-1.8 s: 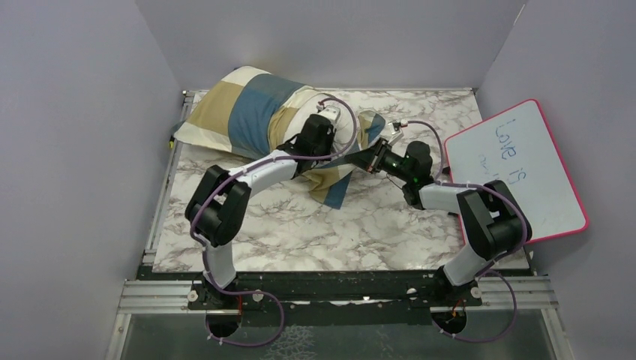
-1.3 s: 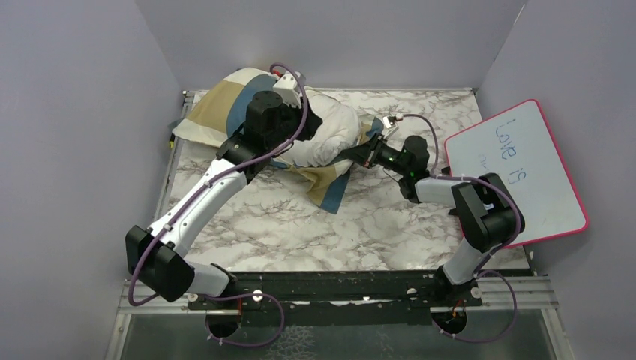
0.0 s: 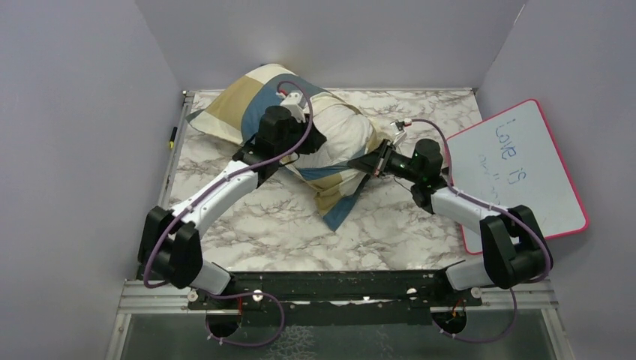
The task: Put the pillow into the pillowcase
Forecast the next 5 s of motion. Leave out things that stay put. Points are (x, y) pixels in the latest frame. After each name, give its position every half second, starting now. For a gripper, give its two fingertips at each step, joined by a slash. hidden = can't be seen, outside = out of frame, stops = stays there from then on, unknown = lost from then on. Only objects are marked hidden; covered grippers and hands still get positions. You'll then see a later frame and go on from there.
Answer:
white pillow: (292, 121) (297, 126) (300, 130) (301, 131) (301, 131) (301, 132) (303, 135) (307, 142) stops
blue, tan and cream checked pillowcase: (293, 130) (298, 136) (301, 138) (302, 139) (303, 139) (302, 139) (305, 141) (308, 146) stops
robot's left gripper: (322, 138)/(325, 138) (320, 160)/(320, 160) (316, 158)/(322, 159) (338, 120)/(344, 122) (349, 146)/(351, 146) (345, 151)/(347, 151) (346, 147)/(356, 152) (361, 184)/(365, 186) (377, 191)/(380, 193) (369, 171)/(377, 175) (341, 132)/(348, 133)
robot's right gripper: (349, 162)/(349, 162) (346, 154)/(346, 154) (364, 140)/(373, 145) (379, 137)/(388, 144) (381, 136)/(381, 136) (364, 135)/(366, 136) (383, 127)/(398, 137) (371, 124)/(381, 127) (383, 137)/(390, 138) (391, 125)/(394, 125) (395, 130)/(404, 135)

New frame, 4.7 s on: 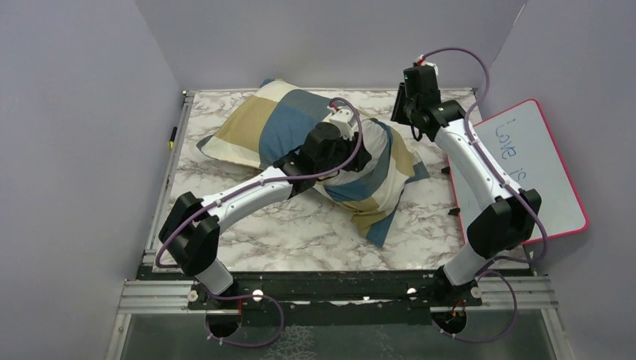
robot's left gripper: (359, 152)/(370, 156) (350, 137)/(355, 138) (353, 155)/(357, 157) (354, 159)/(358, 160) (345, 153)/(352, 155) (353, 154)/(363, 160) (354, 165)/(354, 165) (336, 166)/(336, 166) (325, 166)/(325, 166) (320, 165)/(320, 165) (311, 157)/(311, 157)
robot's right gripper: (396, 115)/(406, 117) (388, 144)/(395, 150) (384, 160)/(384, 160) (362, 142)/(362, 142) (367, 127)/(378, 134) (375, 126)/(386, 129) (375, 127)/(375, 127) (362, 119)/(365, 119) (359, 113)/(370, 116) (350, 127)/(359, 125) (330, 137)/(329, 123)

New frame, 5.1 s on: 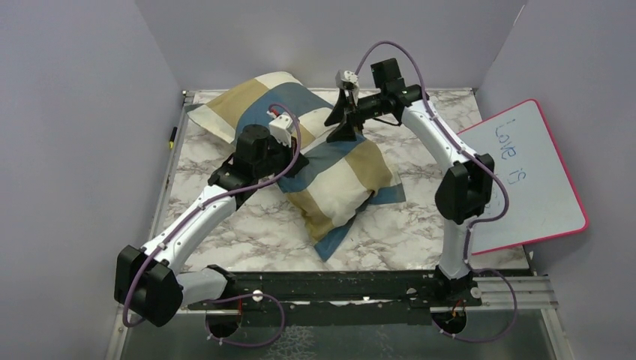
robot's left gripper: (308, 159)/(308, 159) (281, 154)/(281, 154) (281, 150)/(281, 150) (267, 142)/(267, 142) (263, 124)/(263, 124) (264, 123)/(264, 123) (260, 143)/(262, 143) (245, 173)/(263, 168) (249, 201)/(266, 192) (248, 173)/(248, 173) (265, 180)/(275, 177)
robot's right gripper: (327, 140)/(325, 126) (322, 160)/(318, 153) (323, 155)/(323, 155) (323, 121)/(329, 117) (332, 139)/(337, 131) (329, 143)/(329, 143) (340, 121)/(344, 120) (340, 192)/(350, 184) (353, 202)/(370, 198) (377, 172)/(377, 172) (393, 175)/(399, 176)

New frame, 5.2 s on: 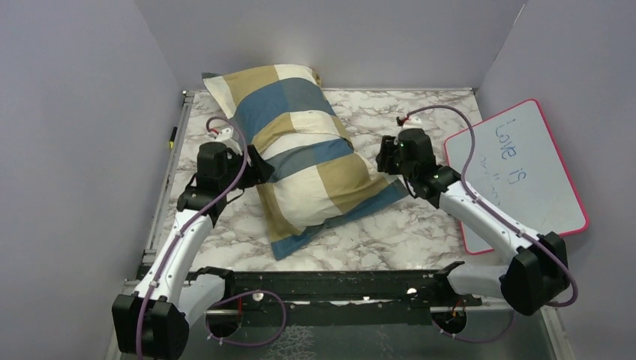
blue, tan and cream checked pillowcase: (298, 154) (297, 154) (302, 147) (308, 140) (311, 136) stops
robot's left gripper: (256, 171)/(273, 167) (221, 148)/(238, 140) (249, 152)/(259, 149) (286, 120)/(300, 124) (313, 108)/(326, 115) (317, 107)/(328, 115) (326, 118)/(326, 118) (335, 132)/(335, 132) (316, 140)/(324, 143) (305, 145)/(316, 151) (298, 146)/(310, 150)
robot's right gripper: (377, 158)/(391, 158) (304, 207)/(321, 196) (335, 177)/(345, 171) (359, 153)/(373, 150) (345, 135)/(358, 138) (339, 133)/(350, 136) (339, 134)/(345, 136) (329, 136)/(331, 136) (334, 123)/(341, 126) (326, 123)/(333, 129) (329, 119)/(337, 129)

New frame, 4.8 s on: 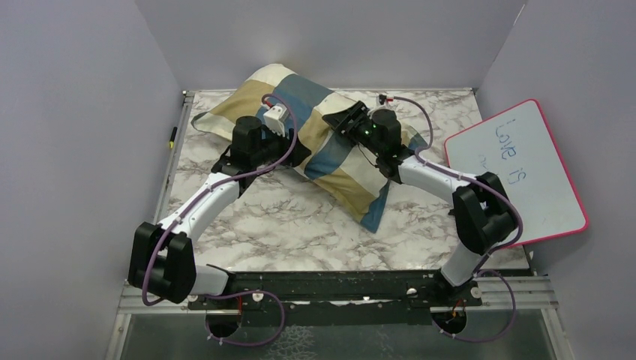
blue, tan and cream checked pillowcase: (313, 137) (313, 137) (315, 138) (318, 137) (321, 137) (321, 135) (298, 146) (302, 144) (313, 130) (315, 122) (322, 124)
robot's left gripper: (300, 146)/(311, 151) (307, 147)/(318, 153) (309, 153)/(320, 157) (223, 140)/(236, 131) (222, 145)/(232, 130) (240, 131)/(240, 131) (209, 70)/(209, 70) (235, 76)/(240, 72) (223, 72)/(249, 63) (218, 102)/(241, 95) (241, 125)/(253, 119)
robot's right gripper: (326, 116)/(334, 125) (327, 118)/(335, 129) (341, 126)/(341, 126) (341, 145)/(358, 143) (329, 200)/(341, 181) (338, 179)/(339, 177) (347, 141)/(347, 141) (365, 129)/(371, 122) (380, 112)/(404, 108) (380, 128)/(404, 130) (371, 175)/(387, 179)

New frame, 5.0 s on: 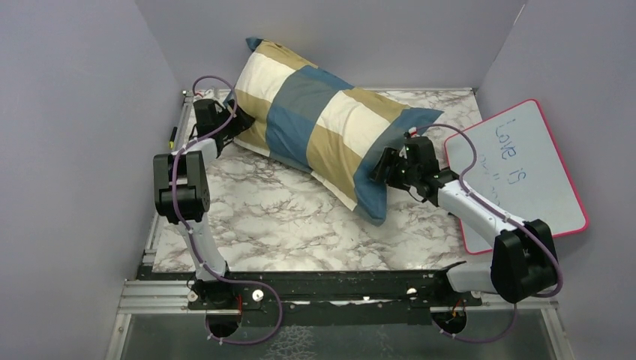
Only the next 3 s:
blue, tan and cream checked pillowcase: (322, 124) (318, 135) (314, 145) (310, 155) stops
robot's left gripper: (240, 126)/(253, 118) (225, 113)/(225, 113) (198, 140)/(213, 133) (215, 164)/(230, 154) (194, 142)/(218, 126) (259, 127)/(283, 131) (253, 141)/(278, 147)
robot's right gripper: (371, 175)/(387, 179) (419, 156)/(419, 156) (406, 153)/(422, 158) (362, 158)/(372, 161) (381, 150)/(404, 156) (404, 139)/(430, 145) (414, 148)/(440, 153)

